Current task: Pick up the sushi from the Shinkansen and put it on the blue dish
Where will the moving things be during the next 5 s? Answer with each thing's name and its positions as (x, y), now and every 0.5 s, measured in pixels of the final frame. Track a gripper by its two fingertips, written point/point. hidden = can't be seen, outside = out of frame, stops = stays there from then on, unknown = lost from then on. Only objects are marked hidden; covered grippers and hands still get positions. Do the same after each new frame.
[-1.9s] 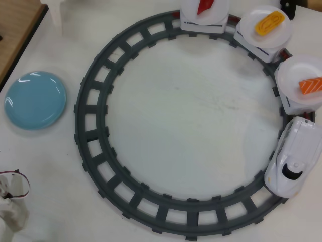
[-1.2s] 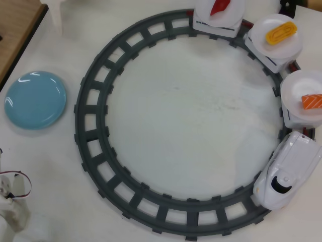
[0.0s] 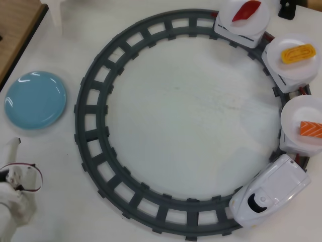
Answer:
orange salmon sushi: (320, 131) (316, 144) (311, 156) (305, 168) (298, 179) (289, 189) (279, 198) (267, 205) (255, 212) (242, 217) (228, 221)
yellow egg sushi: (298, 54) (303, 64) (307, 75) (310, 85) (311, 97) (312, 108) (311, 119) (309, 131) (306, 143) (301, 154) (295, 164)
red tuna sushi: (247, 11) (257, 16) (265, 22) (274, 28) (282, 35) (290, 43) (296, 52) (301, 62) (306, 73) (309, 84) (311, 95)
white toy Shinkansen train: (283, 105) (283, 114) (282, 123) (281, 131) (278, 140) (275, 148) (271, 156) (264, 163) (258, 169) (251, 175) (243, 179)
white robot gripper: (20, 140)/(35, 165) (60, 134)/(64, 164) (76, 142)/(76, 173) (93, 150)/(89, 181) (110, 148)/(104, 179) (121, 147)/(114, 177) (123, 148)/(116, 177) (123, 148)/(116, 177) (123, 148)/(116, 177) (117, 153)/(115, 182) (107, 161)/(113, 191)

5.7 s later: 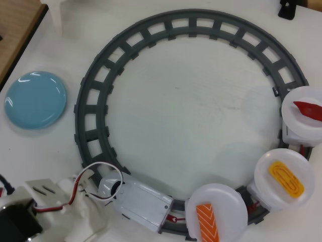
orange salmon sushi: (208, 225) (193, 226) (178, 224) (164, 221) (150, 217) (138, 211) (127, 203) (117, 195) (107, 186) (98, 177) (91, 169)
yellow egg sushi: (286, 179) (277, 188) (266, 196) (255, 203) (243, 208) (231, 212) (217, 215) (204, 216) (190, 216) (177, 215) (164, 212)
red tuna sushi: (313, 112) (312, 123) (310, 135) (307, 147) (301, 158) (295, 168) (288, 178) (279, 187) (269, 195) (259, 202) (246, 208)
white toy Shinkansen train: (232, 186) (223, 188) (214, 190) (204, 192) (194, 192) (184, 191) (174, 189) (164, 187) (155, 183) (146, 179) (137, 174)
white robot gripper: (94, 172)/(110, 203) (91, 177)/(114, 203) (95, 182)/(121, 206) (105, 187)/(130, 211) (108, 188)/(132, 213) (109, 188)/(132, 213) (111, 187)/(132, 212) (108, 180)/(129, 204) (104, 173)/(123, 196) (100, 162)/(113, 187) (98, 143)/(99, 171)

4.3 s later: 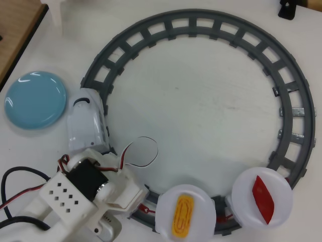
orange salmon sushi: (102, 180) (94, 172) (88, 164) (83, 154) (78, 143) (71, 135) (61, 136) (50, 130) (27, 123) (31, 106) (36, 102)
yellow egg sushi: (183, 216) (169, 213) (156, 209) (144, 205) (133, 199) (122, 191) (113, 183) (104, 175) (97, 164) (91, 154) (86, 143)
red tuna sushi: (263, 199) (252, 206) (239, 211) (225, 215) (212, 217) (199, 218) (185, 217) (172, 216) (159, 212) (146, 207) (135, 201)
white toy Shinkansen train: (149, 181) (140, 176) (132, 170) (125, 164) (118, 157) (113, 150) (109, 142) (105, 134) (103, 126) (102, 118) (101, 110)
white robot gripper: (102, 170)/(120, 193) (97, 150)/(104, 178) (99, 134)/(93, 161) (97, 117)/(81, 150) (96, 114)/(78, 146) (91, 109)/(74, 143) (71, 120)/(61, 139) (48, 123)/(45, 130) (23, 115)/(22, 122) (27, 100)/(27, 106) (29, 91)/(30, 102)

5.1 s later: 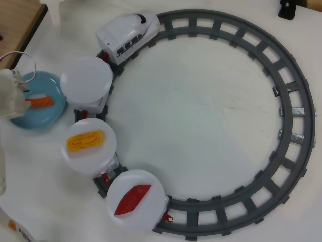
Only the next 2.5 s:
yellow egg sushi: (85, 141) (81, 130) (80, 119) (80, 107) (80, 96) (82, 85)
red tuna sushi: (132, 200) (121, 192) (113, 184) (104, 174) (96, 164) (90, 153)
white toy Shinkansen train: (101, 108) (102, 100) (104, 92) (107, 84) (110, 76) (115, 69)
white robot gripper: (29, 90)/(31, 102) (15, 72)/(23, 96) (14, 91)/(20, 119) outside outside outside

